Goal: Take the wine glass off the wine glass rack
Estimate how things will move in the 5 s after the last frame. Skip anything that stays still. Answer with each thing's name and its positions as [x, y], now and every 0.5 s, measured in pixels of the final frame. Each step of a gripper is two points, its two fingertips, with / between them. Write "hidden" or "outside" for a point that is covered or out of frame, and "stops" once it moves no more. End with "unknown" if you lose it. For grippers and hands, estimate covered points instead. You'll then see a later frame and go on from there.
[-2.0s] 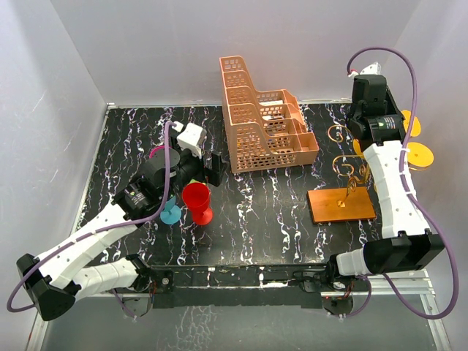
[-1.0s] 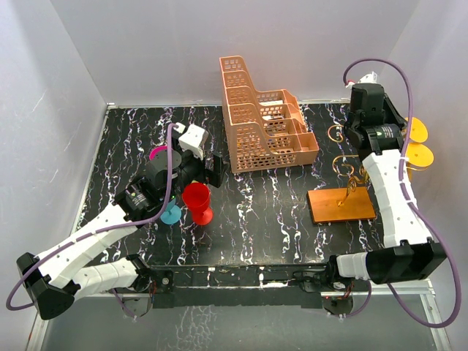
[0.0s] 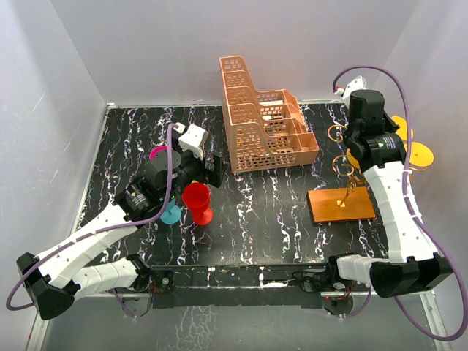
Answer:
yellow plastic wine glass: [372, 145] [367, 139] [357, 125] [335, 105] [305, 101] [282, 105] [276, 123] [264, 138] [260, 142] [258, 148] [251, 164]
robot's left gripper: [202, 150]/[228, 163] [202, 152]/[228, 164] [201, 152]/[227, 165] [202, 154]/[228, 167] [197, 153]/[224, 165] [193, 155]/[220, 166] [200, 152]/[225, 159] [210, 148]/[230, 149] [233, 151]/[239, 151] [239, 153]/[239, 153] [231, 165]/[232, 166]
robot's right gripper: [392, 124]/[394, 123] [386, 119]/[388, 118] [377, 106]/[379, 106] [361, 88]/[363, 88] [320, 87]/[322, 86] [328, 97]/[330, 97] [322, 113]/[324, 112] [305, 120]/[306, 119] [300, 124]/[301, 123] [304, 124]/[314, 119] [316, 121]/[333, 114]

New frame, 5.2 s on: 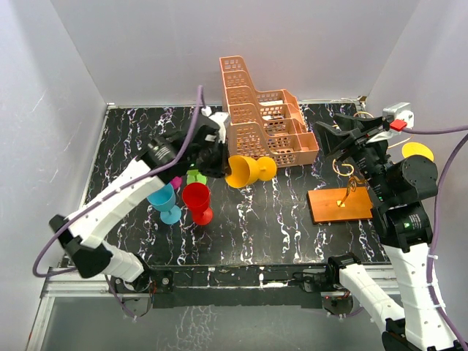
yellow plastic wine glass: [249, 170] [238, 187] [232, 198] [231, 201] stops
robot's left gripper: [229, 171]/[230, 171] [223, 183]/[223, 184] [217, 193]/[218, 193] [216, 196]/[218, 197] [213, 189]/[225, 195] [213, 150]/[236, 160] [210, 143]/[235, 156] [205, 145]/[231, 159] [204, 147]/[230, 161] stops
robot's right gripper: [316, 120]/[334, 113] [318, 121]/[337, 114] [317, 124]/[336, 117] [318, 125]/[337, 117] [317, 125]/[337, 117] [315, 122]/[334, 115] [369, 125]/[394, 127] [392, 140]/[416, 143] [391, 153]/[412, 151] [393, 155]/[416, 151] [399, 153]/[420, 149]

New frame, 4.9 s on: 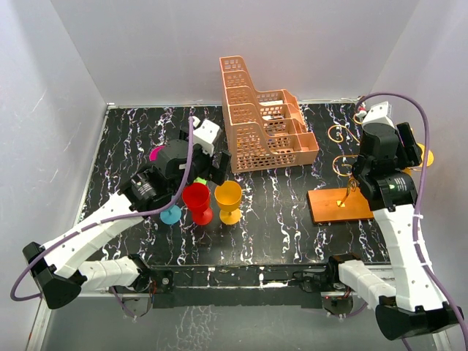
yellow plastic wine glass: [400, 172] [400, 172] [400, 171] [400, 170] [402, 170] [404, 172] [404, 174] [399, 166] [396, 158] [394, 152] [396, 153]
robot's right gripper: [399, 153]/[420, 149] [401, 151]/[415, 148] [408, 147]/[412, 146] [412, 145]/[414, 144] [416, 144]/[419, 143] [417, 149]/[419, 148] [419, 152]/[421, 151] [416, 147]/[419, 146] [413, 140]/[416, 139] [411, 133]/[413, 132] [412, 134]/[414, 133]

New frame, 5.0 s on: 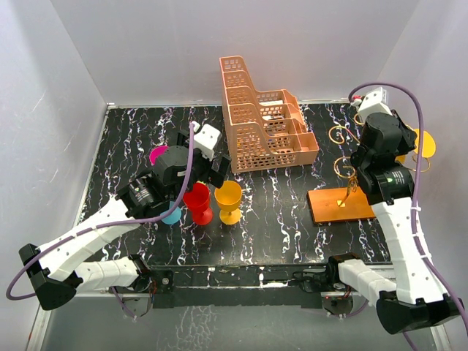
yellow plastic wine glass: [396, 153] [398, 146] [394, 116] [390, 87] [324, 76] [281, 100] [261, 118] [251, 126] [237, 128] [213, 132] [219, 142]
robot's left gripper: [201, 147]/[228, 163] [200, 147]/[227, 162] [201, 148]/[228, 164] [195, 143]/[223, 158] [188, 140]/[216, 152] [162, 137]/[192, 142] [196, 119]/[214, 121] [224, 127]/[233, 126] [221, 135]/[222, 135] [193, 136]/[194, 136] [198, 143]/[199, 143]
robot's right gripper: [412, 134]/[415, 133] [416, 124]/[418, 124] [423, 121]/[425, 120] [428, 79]/[431, 79] [364, 63]/[366, 64] [318, 91]/[320, 91] [294, 103]/[295, 103] [284, 107]/[285, 107] [279, 110]/[288, 108] [286, 109]/[304, 105] [290, 111]/[311, 106]

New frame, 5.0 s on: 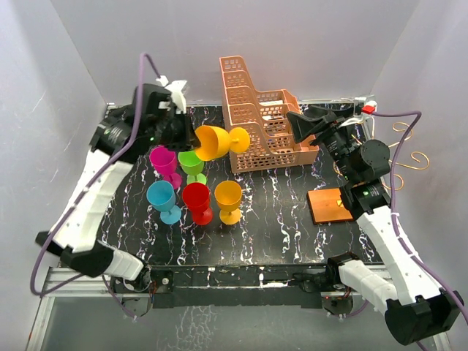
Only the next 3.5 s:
yellow plastic wine glass: [219, 143] [225, 160] [231, 167] [228, 170] [226, 166] stops
robot's left gripper: [200, 144]/[201, 144] [209, 160]/[210, 160] [216, 165]/[217, 165] [215, 166]/[217, 166] [209, 162]/[220, 163] [196, 127]/[221, 128] [132, 105]/[163, 105] [128, 107]/[160, 106]
robot's right gripper: [290, 111]/[311, 106] [293, 113]/[315, 108] [290, 116]/[314, 109] [283, 119]/[308, 109] [282, 116]/[306, 107] [286, 116]/[312, 109] [310, 101]/[339, 100] [318, 95]/[347, 100]

